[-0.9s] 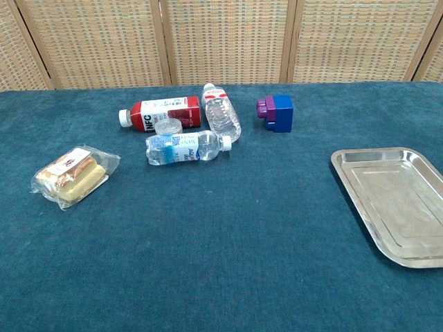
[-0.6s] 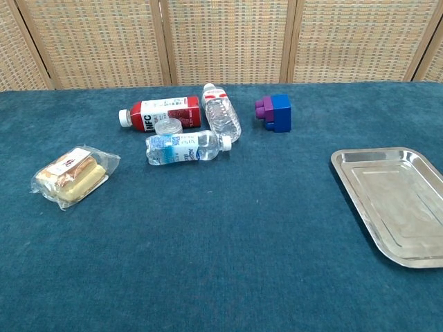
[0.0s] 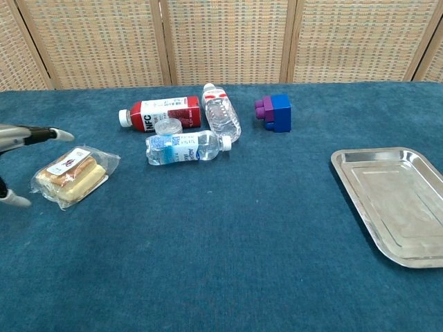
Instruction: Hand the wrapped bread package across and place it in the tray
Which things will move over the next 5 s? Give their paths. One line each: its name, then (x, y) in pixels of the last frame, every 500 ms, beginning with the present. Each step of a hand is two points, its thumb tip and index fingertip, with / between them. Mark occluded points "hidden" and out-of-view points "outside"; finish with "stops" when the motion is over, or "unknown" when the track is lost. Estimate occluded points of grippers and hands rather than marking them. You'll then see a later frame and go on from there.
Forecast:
wrapped bread package: (73, 176) (69, 171) (113, 128) (197, 176) (248, 205) (248, 205) (248, 205) (254, 202) (313, 147) (387, 159) (398, 175)
left robot hand: (30, 203)/(73, 138) (71, 187)/(92, 150) (105, 153)/(141, 95) (180, 172)/(227, 100) (204, 160)/(255, 75) outside outside outside outside outside outside
right robot hand: outside outside outside outside outside (389, 205)/(296, 145) (331, 223)/(243, 175) (282, 223)/(217, 193) (331, 162)/(277, 140) (417, 168)/(358, 159) (435, 159)/(346, 149)

